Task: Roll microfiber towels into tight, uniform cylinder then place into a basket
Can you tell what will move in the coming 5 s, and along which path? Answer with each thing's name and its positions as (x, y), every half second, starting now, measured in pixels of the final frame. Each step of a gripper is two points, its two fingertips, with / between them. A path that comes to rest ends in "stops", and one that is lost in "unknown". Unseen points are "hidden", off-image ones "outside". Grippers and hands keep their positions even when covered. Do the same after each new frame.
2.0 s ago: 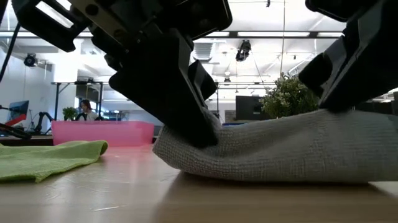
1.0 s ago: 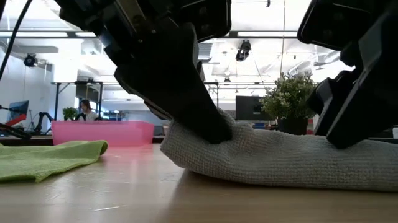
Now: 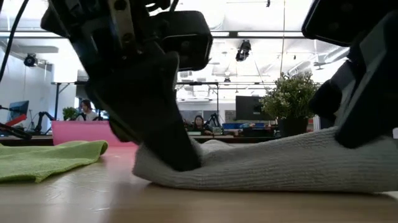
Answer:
gray microfiber towel: (271, 164) (266, 167) (262, 171) (258, 173) (259, 173) (258, 173) (257, 170) (255, 168) (256, 168) (260, 168) (264, 165)
robot's left gripper: (186, 172)/(186, 172) (157, 187)/(157, 187) (150, 194)/(150, 194) (151, 197)/(151, 197) (150, 199)/(153, 194) (148, 200)/(148, 200) (142, 205)/(142, 205) (142, 206)/(142, 206) (143, 204)/(143, 204) (133, 205)/(133, 205) (160, 188)/(160, 188)
robot's right gripper: (343, 153)/(343, 153) outside (357, 222)/(357, 222) (357, 222)/(357, 222) (359, 222)/(359, 222) (358, 211)/(357, 212) (359, 180)/(345, 184) (253, 54)/(249, 66) (171, 98)/(172, 107) (225, 132)/(217, 132) (294, 146)/(247, 136)

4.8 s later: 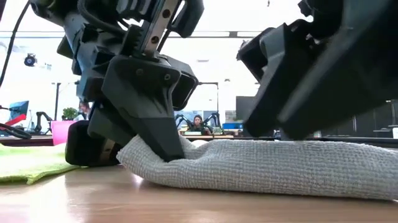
gray microfiber towel: (263, 166) (266, 163) (269, 146) (264, 143) (260, 139) (252, 143) (249, 146) (242, 155) (235, 164) (243, 164) (254, 162)
green microfiber towel: (46, 160) (46, 160) (46, 160) (46, 160) (46, 160) (46, 160) (46, 160) (53, 158) (60, 157) (62, 156) (63, 156)
robot's left gripper: (158, 195)/(158, 195) (176, 171)/(176, 171) (206, 123)/(206, 123) (208, 98)/(208, 98) (208, 96)/(208, 96) (204, 103)/(204, 103) (203, 103)/(203, 103) (133, 107)/(133, 107) (108, 163)/(108, 163) (127, 88)/(112, 69) (177, 8)/outside
robot's right gripper: (272, 133)/(242, 131) (261, 156)/(236, 139) (308, 122)/(274, 114) (283, 134)/(258, 119) (253, 142)/(242, 128) (281, 178)/(265, 163) (287, 203)/(274, 190) outside outside outside (324, 179)/(324, 179)

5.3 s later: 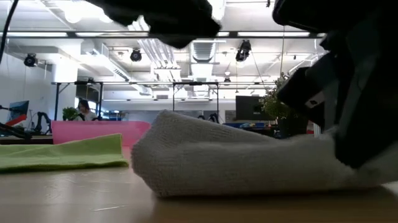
gray microfiber towel: (261, 160) (265, 164) (270, 168) (271, 153) (265, 145) (262, 139) (275, 142) (292, 155) (288, 160) (284, 160) (287, 157)
robot's left gripper: (212, 32)/(193, 15) (197, 97)/(170, 88) (177, 174)/(147, 177) (165, 173)/(133, 168) (165, 143)/(143, 128) (197, 118)/(190, 99) (196, 148)/(193, 137) (215, 178)/(219, 172) (206, 184)/(206, 183) (178, 181)/(178, 181) (208, 156)/(208, 156)
robot's right gripper: (324, 167)/(324, 167) (324, 165)/(323, 165) (313, 150)/(313, 150) (310, 137)/(310, 137) (317, 141)/(317, 142) (306, 145)/(306, 146) (314, 149)/(314, 151) (332, 166)/(331, 167) (373, 166)/(350, 181) outside/(353, 107) outside/(328, 58)

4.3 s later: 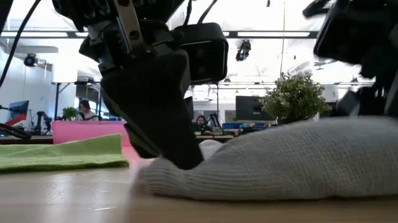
gray microfiber towel: (283, 161) (286, 158) (288, 155) (285, 158) (281, 164) (279, 164) (279, 163) (279, 161) (280, 161) stops
robot's left gripper: (187, 185)/(187, 184) (195, 165)/(195, 165) (205, 151)/(205, 151) (201, 148)/(201, 148) (201, 148)/(201, 148) (202, 150)/(202, 150) (209, 128)/(210, 124) outside (211, 18)/outside (236, 91)/(183, 110) (237, 111)/(196, 140)
robot's right gripper: (392, 130)/(353, 160) outside/(338, 39) (359, 114)/(309, 127) (329, 145)/(290, 144) (342, 189)/(304, 181) (343, 215)/(341, 214) outside outside outside outside (388, 222)/(386, 222)

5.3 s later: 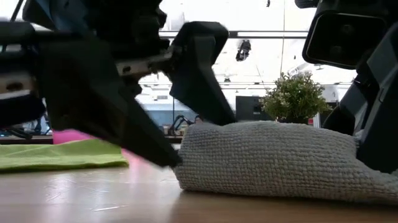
gray microfiber towel: (284, 161) (284, 162) (282, 161) (280, 160) (290, 163) (298, 159) (301, 155) (302, 155) (302, 154) (303, 155) (304, 158)
robot's left gripper: (231, 127)/(183, 156) (229, 134)/(187, 160) (216, 139)/(205, 144) (201, 140)/(201, 140) (203, 198)/(203, 198) (216, 170)/(216, 170) (228, 156)/(228, 156) (224, 152)/(224, 152) (227, 151)/(227, 151) (229, 151)/(229, 151) (231, 152)/(231, 152)
robot's right gripper: outside outside outside (382, 208)/(381, 209) outside/(392, 185) outside/(377, 100) (397, 48)/(342, 89) (395, 145)/(328, 157) outside outside outside/(378, 153)

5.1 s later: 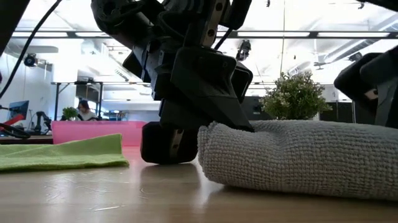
gray microfiber towel: (305, 159) (304, 152) (302, 146) (302, 142) (303, 148) (304, 152) (302, 150) (301, 149) (302, 149) (302, 151) (302, 153)
robot's left gripper: (233, 151)/(233, 151) (235, 150)/(235, 150) (220, 145)/(220, 145) (227, 142)/(228, 139) (217, 145)/(216, 142) (218, 18)/(215, 16) (241, 41)/(209, 22) (256, 107)/(209, 126) (261, 96)/(211, 115) (264, 123)/(227, 149) (253, 145)/(238, 158)
robot's right gripper: outside/(380, 165) outside outside outside outside outside outside outside outside outside outside

